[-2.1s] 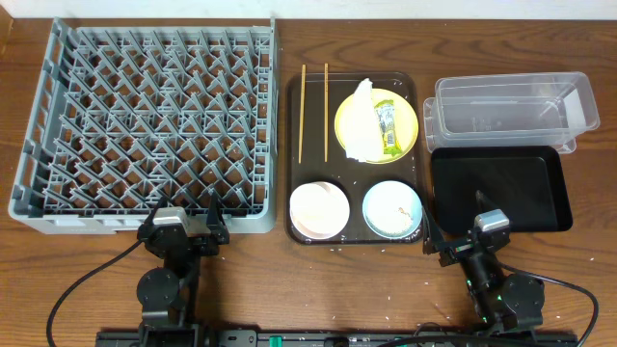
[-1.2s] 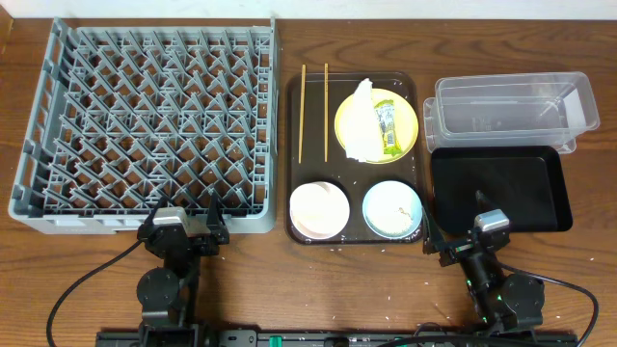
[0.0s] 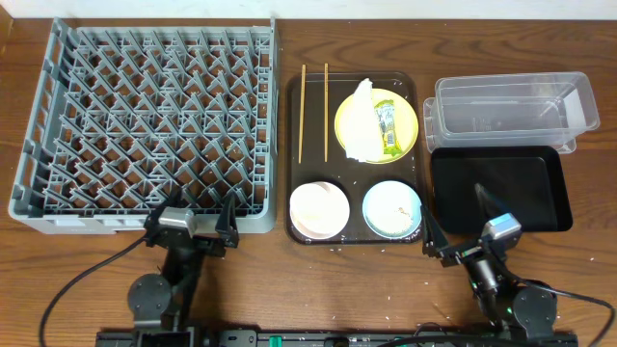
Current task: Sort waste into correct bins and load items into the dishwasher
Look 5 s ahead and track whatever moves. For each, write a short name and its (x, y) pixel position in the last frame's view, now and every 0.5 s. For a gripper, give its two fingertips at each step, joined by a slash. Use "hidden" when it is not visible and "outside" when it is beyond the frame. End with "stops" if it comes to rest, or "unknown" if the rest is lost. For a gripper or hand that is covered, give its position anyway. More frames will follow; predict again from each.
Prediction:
white paper napkin: (362, 123) (362, 123) (362, 123) (362, 123) (362, 123) (362, 121) (436, 72) (490, 108) (496, 127) stops
yellow-green snack wrapper: (389, 127) (389, 127) (389, 127) (389, 127) hidden hidden (389, 127) (389, 127) (389, 127) (404, 123) (437, 114)
robot's left gripper: (181, 187)/(229, 194) (178, 160)/(228, 166) (186, 155)/(234, 160) (198, 154)/(243, 158) (208, 166)/(250, 169) stops
robot's right gripper: (424, 206)/(474, 186) (421, 171)/(471, 152) (395, 150)/(435, 145) (372, 141)/(403, 134) (359, 121)/(382, 120) (369, 135)/(369, 135) (435, 87)/(435, 87) (487, 86)/(505, 106) (413, 80)/(436, 84) (379, 118)/(401, 116) (389, 124)/(389, 124)

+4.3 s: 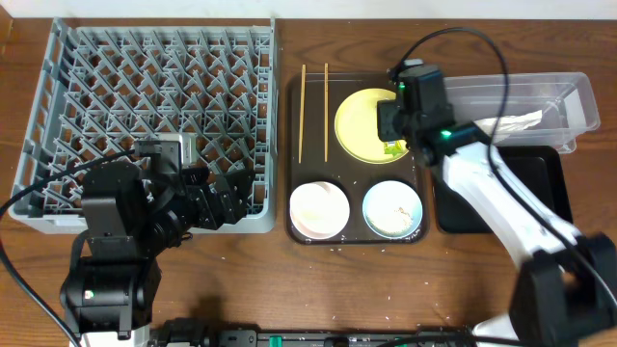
yellow-green snack wrapper: (390, 127) (424, 118) (457, 108) (470, 107) stops
robot's left gripper: (209, 167)/(251, 171) (209, 167)/(251, 171) (209, 167)/(251, 171) (209, 168)/(251, 172) (215, 168)/(253, 174) (260, 182)/(297, 194) (298, 190)/(327, 204) (307, 189)/(335, 204) (310, 193)/(331, 204) (295, 171)/(333, 189) (209, 168)/(257, 169)
robot's right gripper: (381, 111)/(403, 108) (386, 129)/(391, 129) (433, 84)/(433, 84) (489, 98)/(505, 117) (450, 101)/(477, 116) (404, 144)/(428, 148) (413, 144)/(440, 150) (415, 151)/(441, 158) (414, 149)/(441, 155) (364, 163)/(388, 161) (316, 200)/(331, 194)

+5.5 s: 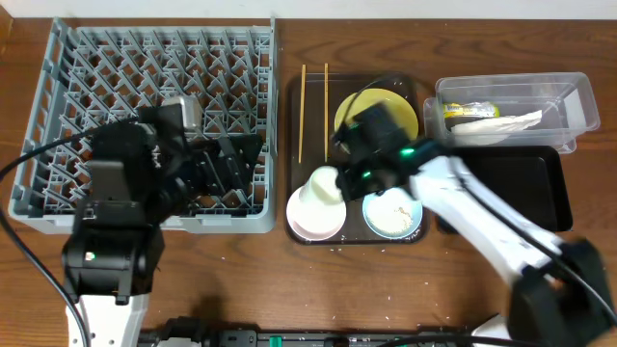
white cup: (321, 190) (338, 139) (308, 173) (306, 170) (303, 167) (287, 159) (219, 132) (179, 161) (151, 189) (157, 198) (157, 198)
robot's left gripper: (221, 140)/(259, 138) (259, 145)/(278, 150) (291, 161)/(298, 175) (305, 171)/(310, 189) (306, 160)/(311, 183) (306, 157)/(310, 176) (204, 141)/(222, 133) (118, 189)/(146, 167) (132, 196)/(158, 176) (128, 197)/(165, 167) (165, 168)/(199, 149)
robot's right gripper: (339, 183)/(339, 183) (356, 127)/(356, 127) (317, 154)/(317, 154) (311, 148)/(311, 148) (311, 149)/(311, 149) (312, 154)/(312, 145) (345, 142)/(365, 128) (352, 154)/(392, 149) stops

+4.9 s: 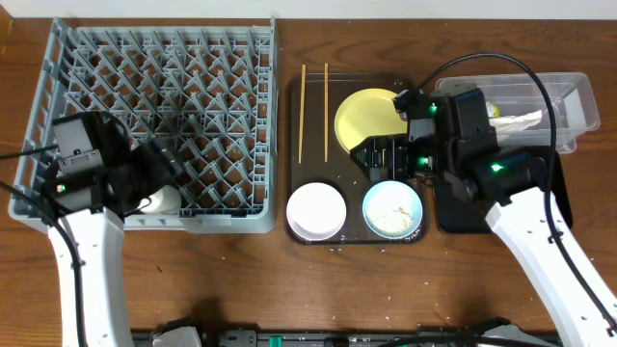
light blue bowl: (392, 209) (392, 209) (396, 209) (398, 198) (447, 182) (466, 176) (478, 171) (490, 167) (489, 169) (486, 172) (455, 183)
rice and food scraps: (392, 212) (392, 212) (396, 212) (399, 200) (453, 190) (471, 192) (481, 196) (491, 200) stops
robot's left gripper: (147, 179)/(181, 155) (206, 159)/(244, 159) stops
robot's right gripper: (353, 154)/(393, 148) (352, 197)/(377, 193) (366, 211)/(372, 209) (372, 199)/(372, 199) (435, 171)/(435, 171) (477, 162)/(477, 162) (490, 158)/(490, 158) (493, 158)/(493, 158) (492, 161)/(492, 161) (490, 159)/(490, 159) (481, 160)/(481, 160)

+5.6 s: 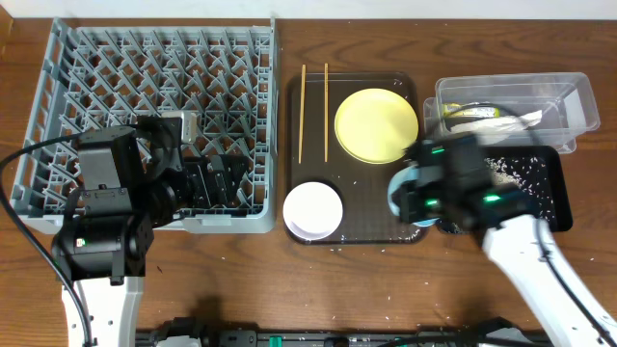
light blue bowl: (417, 196) hidden (390, 201) stops
wooden chopstick: (326, 113) (326, 113) (326, 113) (326, 113) (326, 113) (326, 113) (320, 113) (320, 113) (309, 84) (264, 108) (258, 123)
robot's left gripper: (207, 159)/(245, 160) (206, 151)/(245, 154) (261, 124)/(301, 134) (309, 115)/(337, 125) (314, 123)/(334, 130) (315, 125)/(331, 130) (309, 126)/(324, 128) (318, 128)/(320, 128) (313, 105)/(315, 106) (247, 123)/(249, 123) (249, 128)/(260, 128)
robot's right gripper: (393, 197)/(393, 197) (360, 210)/(385, 202) (394, 149)/(433, 151) (406, 160)/(439, 165) (403, 164)/(435, 169) stops

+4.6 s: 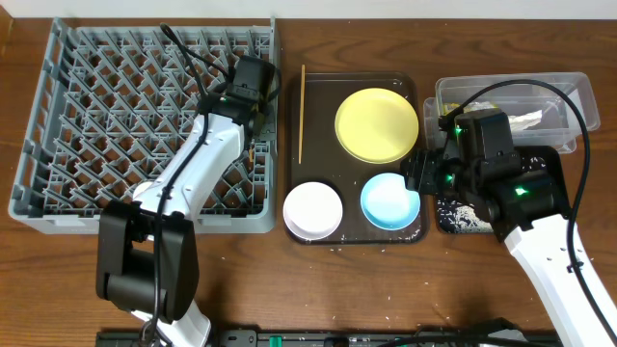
wooden chopstick: (254, 116) (259, 125) stops
wooden chopstick: (302, 114) (302, 114) (302, 114) (302, 114) (304, 115) (299, 111) (283, 98) (262, 111) (258, 138) stops
robot's left gripper: (248, 125)/(250, 125) (248, 132)/(260, 132) (301, 107)/(321, 112) (300, 114)/(318, 119) (297, 118)/(309, 122) (305, 122)/(307, 123) (300, 91)/(302, 92) (253, 120)/(255, 120) (253, 127)/(259, 127) (255, 111)/(287, 113) (241, 115)/(286, 121)
robot's right gripper: (403, 165)/(432, 170) (403, 164)/(432, 169) (402, 164)/(433, 169) (403, 169)/(434, 174) (403, 169)/(433, 174) (404, 169)/(433, 174) (404, 169)/(433, 174) (404, 169)/(433, 174) (404, 169)/(433, 174) (405, 168)/(433, 172) (384, 185)/(408, 182)

